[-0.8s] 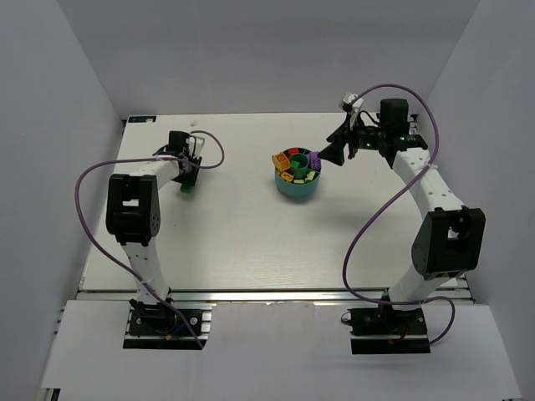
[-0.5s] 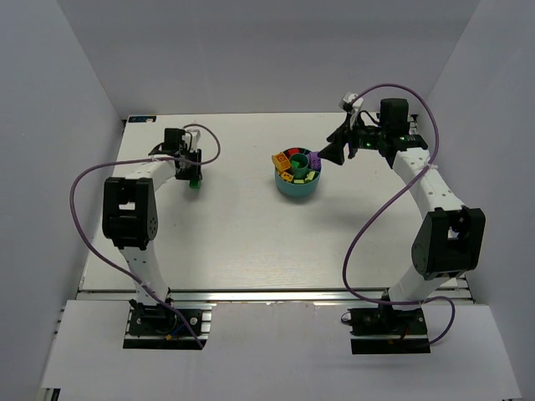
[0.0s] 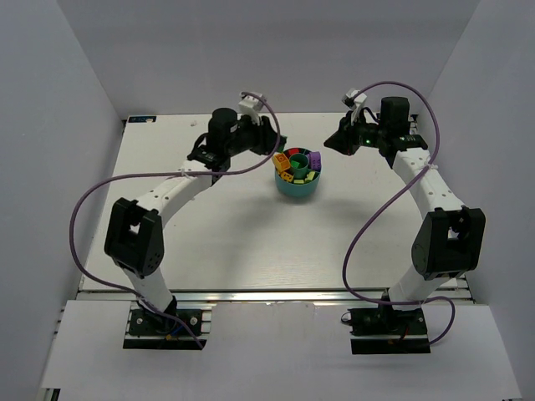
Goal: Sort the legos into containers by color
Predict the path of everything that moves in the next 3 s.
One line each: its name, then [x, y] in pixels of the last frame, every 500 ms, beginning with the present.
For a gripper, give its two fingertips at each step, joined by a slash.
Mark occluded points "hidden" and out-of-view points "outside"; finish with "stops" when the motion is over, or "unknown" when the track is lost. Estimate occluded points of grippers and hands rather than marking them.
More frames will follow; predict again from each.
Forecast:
green lego brick: [280, 146] [294, 153] hidden hidden hidden [300, 160] [300, 160]
robot's left gripper: [276, 136]/[284, 139] [302, 141]/[309, 144] [301, 142]/[308, 146] [295, 150]/[306, 156] [301, 140]/[307, 144] [242, 136]/[267, 141] [222, 163]/[248, 162]
robot's right gripper: [325, 143]/[326, 141] [327, 141]/[329, 139] [327, 141]/[330, 138] [327, 141]/[330, 137] [322, 148]/[336, 133] [331, 150]/[350, 134] [344, 162]/[365, 152]

